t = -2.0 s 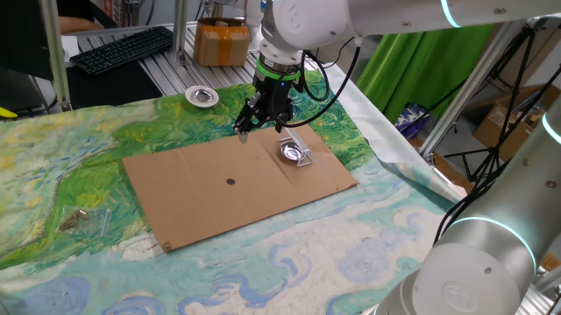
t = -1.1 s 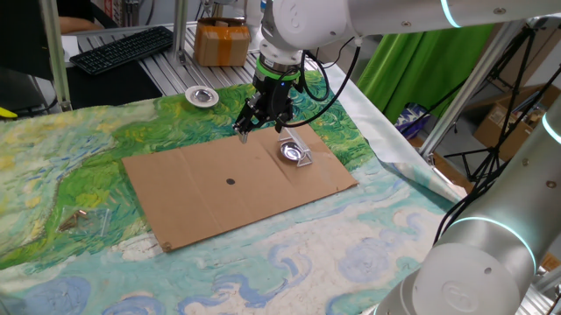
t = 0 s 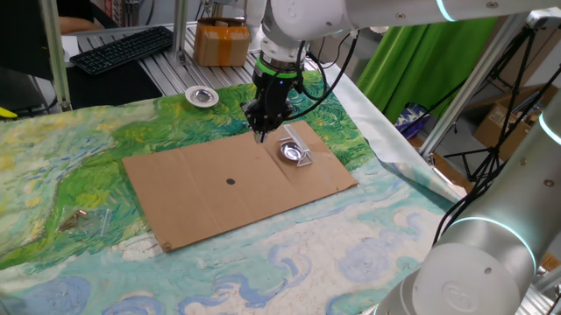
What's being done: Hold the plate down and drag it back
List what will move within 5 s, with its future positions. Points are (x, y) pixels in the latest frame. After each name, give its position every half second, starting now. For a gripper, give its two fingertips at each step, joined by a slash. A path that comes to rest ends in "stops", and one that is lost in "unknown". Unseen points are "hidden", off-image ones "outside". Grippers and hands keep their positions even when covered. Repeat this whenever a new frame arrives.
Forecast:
gripper: (256, 140)/(260, 140) (257, 141)/(257, 141) (254, 145)/(254, 145) (250, 151)/(250, 151) (247, 153)/(247, 153) (245, 153)/(245, 153) (246, 150)/(246, 150) (250, 150)/(250, 150) (253, 152)/(253, 152) (258, 154)/(258, 154) (262, 158)/(262, 158)

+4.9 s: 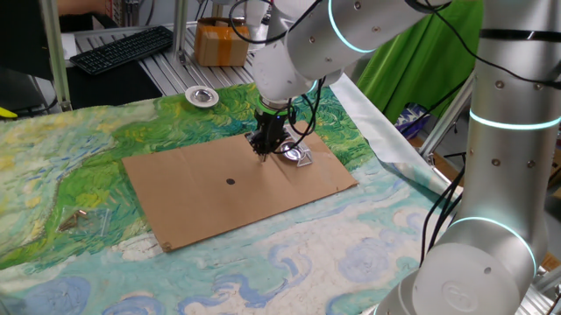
gripper: (262, 158)/(262, 158) (263, 159)/(263, 159) (263, 160)/(263, 160) (262, 160)/(262, 160) (263, 160)/(263, 160) (262, 160)/(262, 160) (261, 160)/(264, 159) (261, 160)/(273, 156) (255, 159)/(280, 150) stops

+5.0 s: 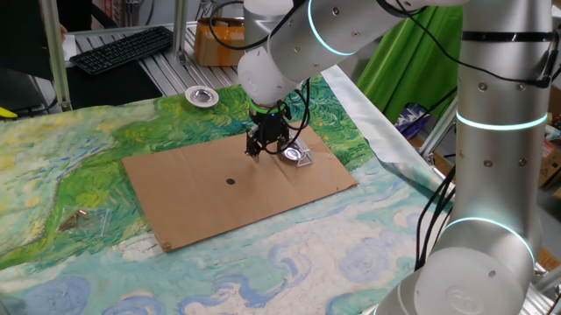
gripper: (257, 159)/(278, 150) (259, 158)/(276, 151) (262, 157)/(273, 153) (269, 153)/(269, 153) (271, 149)/(271, 149) (272, 146)/(272, 146) (273, 144)/(273, 144) stops

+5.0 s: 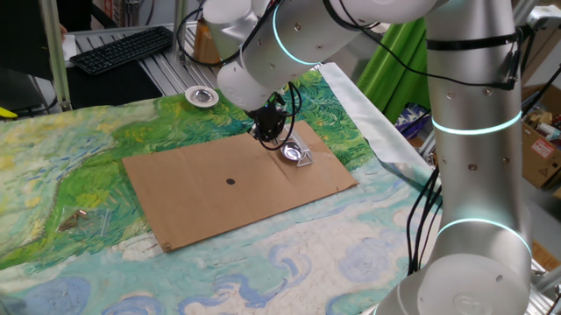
gripper: (275, 140)/(275, 140) (275, 141)/(275, 141) (275, 141)/(275, 141) (283, 145)/(283, 145) (284, 147)/(284, 147) (287, 147)/(287, 147) (289, 148)/(289, 148) stops

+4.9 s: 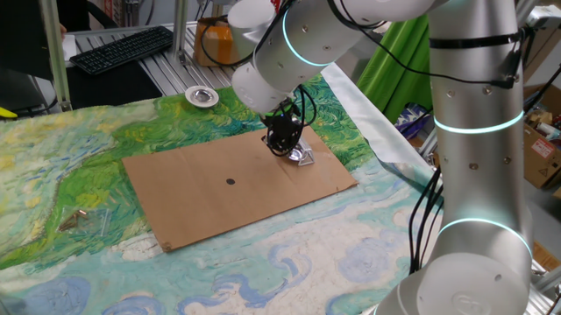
small shiny metal plate: (295, 151) (293, 153) (291, 154) (291, 155) (291, 155) (291, 155) (289, 157) (284, 159) (280, 162) (272, 167) (267, 171)
gripper: (289, 152)/(289, 152) (288, 153)/(288, 153) (285, 154)/(285, 154) (286, 154)/(286, 154) (287, 154)/(287, 154) (285, 156)/(285, 156) (282, 157)/(282, 157) (277, 160)/(277, 160) (271, 163)/(271, 163) (264, 169)/(264, 169) (259, 174)/(259, 174)

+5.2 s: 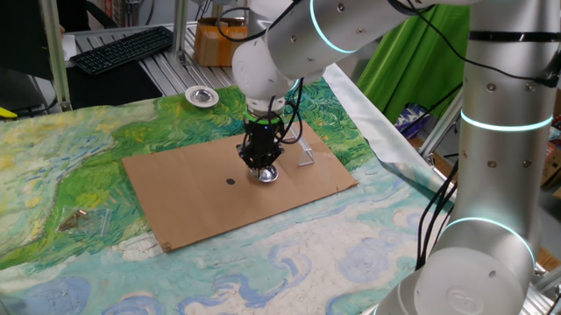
gripper: (257, 175)/(257, 175) (254, 175)/(254, 175) (254, 176)/(254, 176) (262, 174)/(262, 174) (261, 175)/(261, 175) (257, 173)/(257, 173) (252, 171)/(252, 171) (253, 172)/(253, 172) (253, 172)/(253, 172) (253, 172)/(253, 172) (245, 172)/(245, 172)

